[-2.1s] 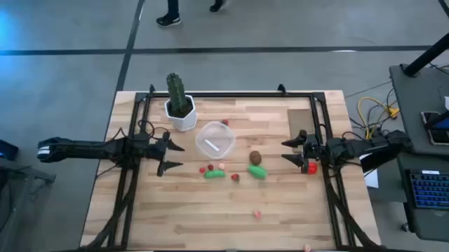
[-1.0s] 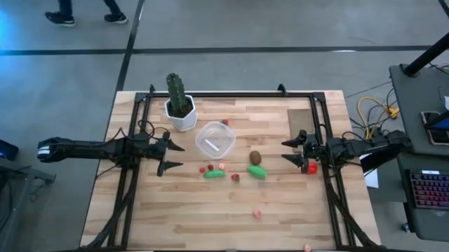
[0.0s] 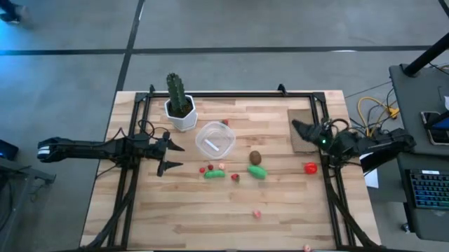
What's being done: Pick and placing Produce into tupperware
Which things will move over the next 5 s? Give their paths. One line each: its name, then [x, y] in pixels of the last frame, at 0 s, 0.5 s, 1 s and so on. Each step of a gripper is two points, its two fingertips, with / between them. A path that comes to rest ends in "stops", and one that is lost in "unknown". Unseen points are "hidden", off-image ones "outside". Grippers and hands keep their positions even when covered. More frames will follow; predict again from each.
right gripper: [294, 120]/[292, 122] [297, 105]/[292, 108] [303, 120]/[306, 128] [305, 136]/[309, 145] [307, 152]/[313, 162] [307, 159]/[313, 172] [308, 161]/[311, 174] [309, 162]/[311, 175] [310, 164]/[311, 176] stops

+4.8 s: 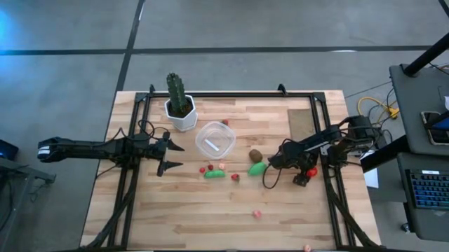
red tomato: [311, 172] [310, 172] [274, 162] [246, 152] [232, 141] [224, 134] stops
left gripper: [185, 150]/[184, 164] [185, 150]/[184, 164] [185, 150]/[184, 164] [185, 150]/[184, 164] [185, 150]/[184, 164] [185, 150]/[184, 164] [185, 150]/[184, 164] [185, 150]/[184, 164] [186, 147]/[185, 161] [186, 145]/[185, 157] [186, 146]/[186, 147]
right gripper: [309, 166]/[311, 177] [309, 166]/[310, 177] [274, 156]/[275, 167] [247, 146]/[248, 157] [233, 135]/[233, 147] [225, 128]/[224, 141] [234, 125]/[231, 138] [248, 102]/[246, 109] [250, 104]/[247, 111] [251, 105]/[248, 111] [245, 108]/[243, 114]

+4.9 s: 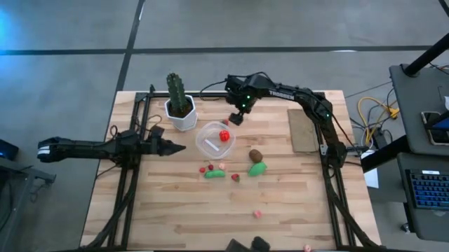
right gripper: [245, 109]/[243, 115] [245, 106]/[243, 113] [246, 104]/[243, 111] [237, 102]/[240, 108] [227, 103]/[235, 107] [225, 105]/[232, 111] [223, 108]/[230, 115] [222, 115]/[229, 122] [222, 119]/[230, 125] stops

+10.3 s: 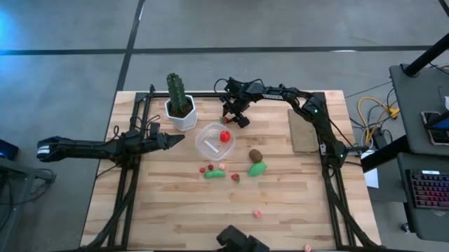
red strawberry: [224, 120] [223, 121] [223, 121] [222, 121] [223, 120] [225, 117] [223, 115] [216, 122] [217, 125] [213, 130] [207, 136]
right gripper: [222, 117]/[229, 122] [222, 118]/[228, 123] [221, 118]/[227, 123] [221, 118]/[226, 124] [221, 117]/[227, 123] [223, 114]/[228, 119] [220, 112]/[226, 118] [213, 119]/[219, 124] [215, 122]/[220, 127] [212, 127]/[218, 130] [207, 132]/[215, 134]

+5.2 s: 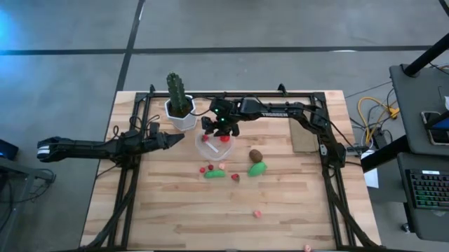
brown kiwi: [255, 156] [255, 156] [255, 156] [255, 156] [256, 157] [256, 157] [255, 155] [240, 146] [229, 143] [226, 146] [222, 149]
left gripper: [184, 134]/[185, 137] [185, 135]/[185, 137] [185, 135]/[185, 137] [185, 134]/[185, 136] [185, 133]/[185, 135] [185, 133]/[185, 135] [184, 131]/[185, 134] [184, 130]/[185, 133] [184, 136]/[184, 138] [183, 147]/[183, 149] [182, 157]/[182, 159]
right gripper: [205, 134]/[214, 136] [227, 138]/[236, 141] [249, 142]/[258, 147] [250, 149]/[261, 153] [250, 153]/[261, 156] [250, 154]/[261, 158] [250, 152]/[259, 157] [236, 143]/[245, 149] [232, 138]/[240, 144] [240, 138]/[245, 145] [247, 137]/[251, 147]

